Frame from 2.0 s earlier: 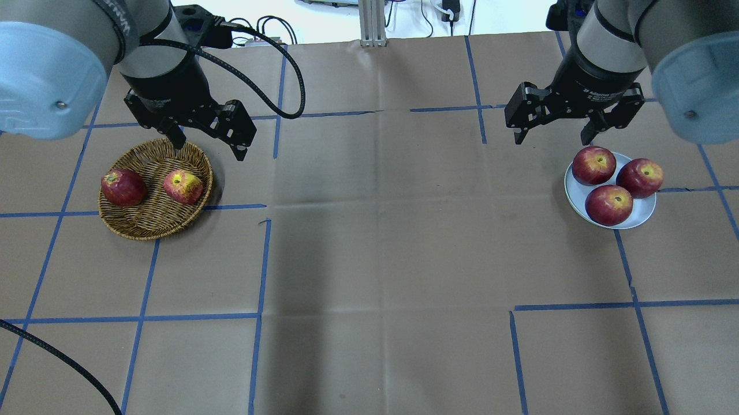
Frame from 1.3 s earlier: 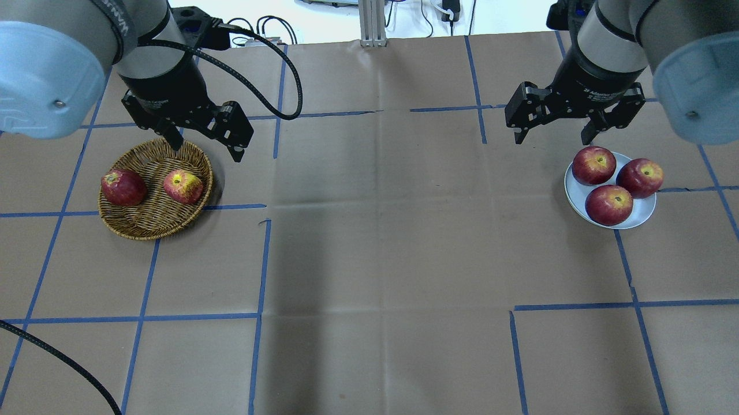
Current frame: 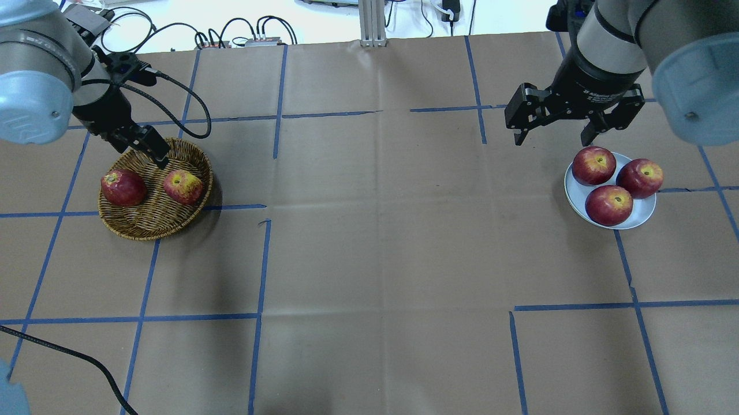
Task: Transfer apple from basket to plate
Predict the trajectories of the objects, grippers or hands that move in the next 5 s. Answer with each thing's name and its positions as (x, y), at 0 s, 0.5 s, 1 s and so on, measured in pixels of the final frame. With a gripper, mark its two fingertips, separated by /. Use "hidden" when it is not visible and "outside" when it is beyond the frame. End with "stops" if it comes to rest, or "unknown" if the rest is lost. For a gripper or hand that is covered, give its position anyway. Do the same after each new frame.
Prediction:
red-yellow apple: (184, 187) (184, 187) (188, 183) (201, 170) (215, 158) (287, 164) (358, 177) (371, 186) stops
robot's left gripper: (124, 149)/(163, 163) (144, 164)/(175, 178) (161, 175)/(190, 187) (171, 182)/(190, 190) (194, 159)/(214, 164) (281, 154)/(305, 158) (346, 177)/(370, 179) (360, 189)/(382, 189) (354, 183)/(386, 184) (300, 156)/(346, 154) (186, 141)/(241, 143)
robot's right gripper: (520, 139)/(581, 140) (520, 139)/(581, 140) (520, 139)/(581, 140) (520, 139)/(581, 140) (520, 139)/(581, 140) (520, 139)/(580, 140) (519, 139)/(580, 141) (519, 139)/(580, 141) (519, 139)/(580, 141) (519, 136)/(580, 138) (494, 128)/(552, 130)

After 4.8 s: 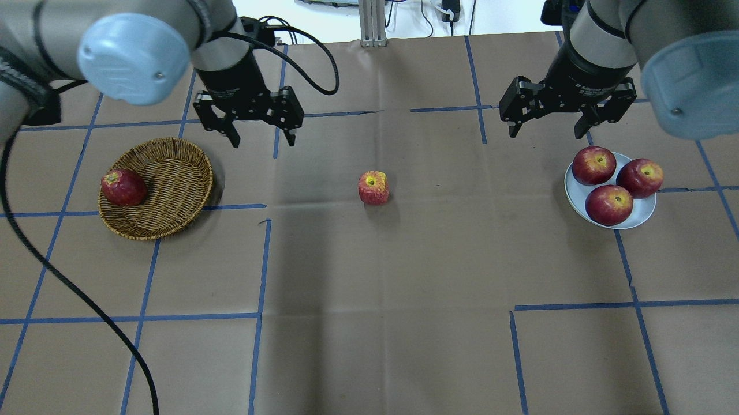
red-yellow apple: (373, 188) (373, 188) (373, 188) (373, 188) (373, 188) (393, 175) (431, 149) (548, 133) (623, 145) (637, 161) (634, 164)
robot's left gripper: (241, 144)/(291, 142) (151, 147)/(210, 149) (139, 154)/(200, 155) (135, 152)/(197, 154) (136, 153)/(198, 154) (139, 155)/(200, 156) (139, 154)/(200, 155) (139, 154)/(200, 155) stops
robot's right gripper: (514, 131)/(574, 133) (454, 131)/(509, 133) (379, 152)/(425, 156) (360, 174)/(400, 177) (360, 183)/(399, 186) (368, 183)/(390, 184) (406, 149)/(431, 150) (533, 130)/(562, 128) (617, 142)/(644, 139) (618, 165)/(643, 162) (616, 168)/(642, 165)

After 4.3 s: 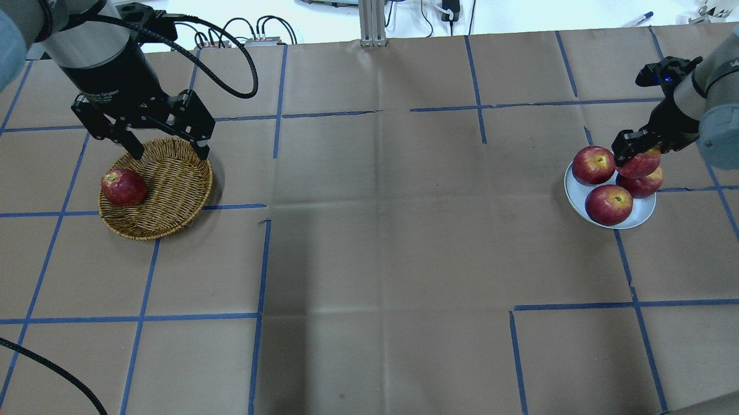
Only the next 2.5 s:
robot's right gripper: (620, 160)/(645, 157) (617, 168)/(642, 165) (615, 154)/(660, 148) (617, 122)/(669, 117) (557, 131)/(618, 132) (531, 144)/(596, 143)

